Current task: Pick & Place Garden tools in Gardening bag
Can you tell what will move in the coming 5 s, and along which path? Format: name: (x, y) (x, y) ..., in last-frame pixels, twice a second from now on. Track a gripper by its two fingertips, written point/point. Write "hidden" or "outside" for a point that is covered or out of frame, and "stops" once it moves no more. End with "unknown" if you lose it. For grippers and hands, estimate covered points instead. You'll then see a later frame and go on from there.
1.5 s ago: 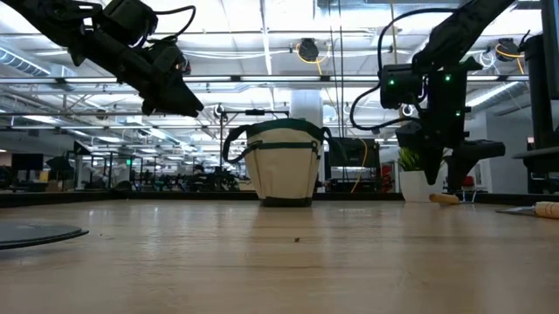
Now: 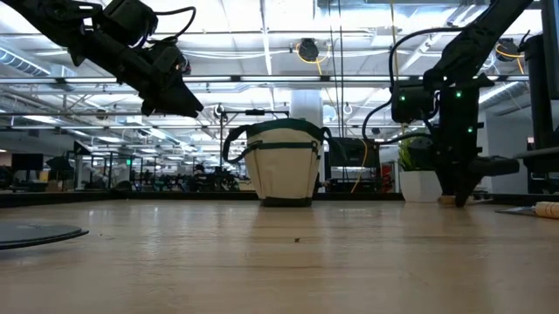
wooden-handled hand rake: (456, 200) (439, 196) (423, 193) (401, 155) (378, 110) (344, 37) (331, 3) (319, 1) (301, 15) (282, 26) (270, 24)
robot's left gripper: (199, 115)/(203, 109) (199, 115)/(204, 109) (201, 112)/(205, 106) (202, 112)/(206, 104) (205, 107)/(209, 100) (215, 89)/(217, 79) (226, 46)/(226, 33) (227, 42)/(226, 28) (227, 36)/(227, 22) (231, 24)/(231, 7) (256, 33)/(258, 7)
robot's right gripper: (456, 206)/(448, 202) (448, 205)/(444, 202) (417, 195)/(415, 193) (370, 155)/(369, 155) (362, 98)/(361, 102) (329, 15)/(327, 22) outside outside outside (275, 7)/(274, 12) (269, 1)/(268, 7)

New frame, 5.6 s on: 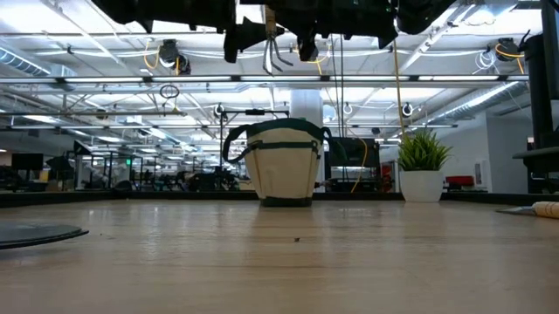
wooden-handled hand rake: (272, 26) (273, 26) (273, 27) (271, 38) (267, 50) (265, 48) (249, 51) (210, 65) (183, 48) (172, 30) (204, 18)
robot's left gripper: (284, 30)/(288, 0) (285, 30)/(288, 10) (286, 22)/(287, 14) (284, 33)/(285, 26) (281, 45)/(282, 38) (277, 44)/(279, 37) (266, 51)/(269, 44) (218, 75)/(222, 70) (177, 71)/(182, 67) (176, 30)/(181, 29) (214, 14)/(217, 11)
robot's right gripper: (270, 5)/(268, 11) (270, 5)/(269, 11) (270, 6)/(269, 12) outside/(269, 9) (294, 16)/(291, 30) (336, 37)/(335, 40) (363, 63)/(363, 63) (386, 90)/(386, 90) (397, 84)/(397, 84) stops

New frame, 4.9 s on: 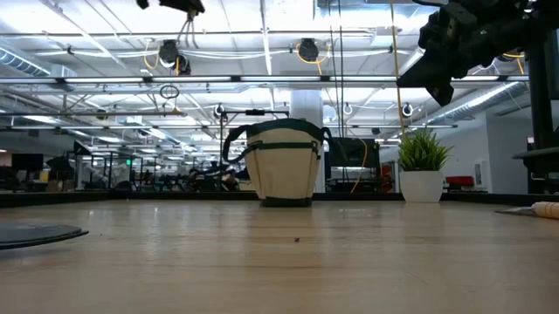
wooden-handled hand rake: (190, 16) (242, 26) (269, 51) (285, 76) (292, 102) (286, 123) (280, 133) hidden hidden hidden hidden
robot's left gripper: (201, 14)/(205, 12) (251, 23)/(253, 20) (280, 47)/(282, 44) (295, 71)/(297, 68) (303, 101)/(305, 98) (294, 124)/(297, 122) (288, 137)/(290, 135) (286, 140)/(288, 139) (283, 136)/(292, 130) (273, 86)/(282, 79) (246, 47)/(254, 40)

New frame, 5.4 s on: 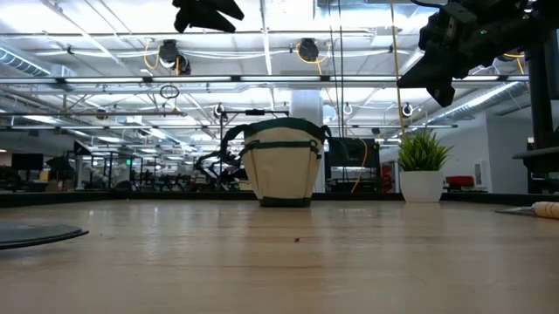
dark pruning shears: (31, 235) (31, 235) (31, 235) (31, 235) (31, 235) (31, 235) (31, 235) (31, 235) (31, 235) (49, 201) (92, 115)
robot's left gripper: (236, 30)/(243, 18) (212, 24)/(218, 1) (153, 4)/outside (40, 29)/outside outside outside outside outside outside outside outside
robot's right gripper: (397, 85)/(397, 85) (397, 84)/(397, 84) (397, 84)/(397, 84) (397, 84)/(397, 84) (402, 81)/(402, 81) (417, 78)/(417, 78) (422, 90)/(422, 90) (424, 95)/(424, 95) stops

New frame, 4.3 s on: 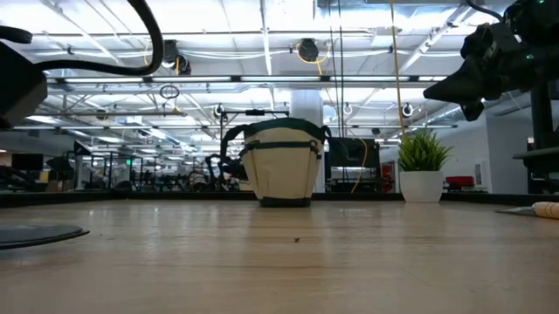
dark pruning shears: (31, 235) (75, 149) (118, 64) (144, 13) hidden hidden hidden hidden hidden (269, 17) (250, 12)
robot's left gripper: outside outside outside (148, 5)/outside outside outside outside outside outside outside outside

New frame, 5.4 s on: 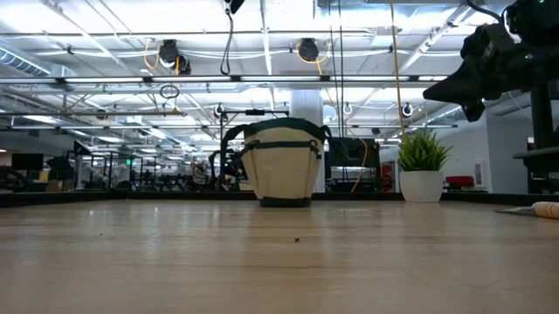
dark pruning shears: (234, 7) (240, 10) (249, 24) (239, 45) (251, 61) (251, 73) (259, 76) (262, 94) (265, 116) (269, 128) (273, 133)
robot's left gripper: outside (239, 6)/(240, 8) (238, 38)/(238, 40) (225, 56)/(225, 58) (237, 64)/(236, 66) (240, 69)/(238, 71) (253, 65)/(250, 68) (259, 78)/(255, 80) (258, 97)/(255, 99) (265, 112)/(262, 114) (269, 113)/(265, 115)

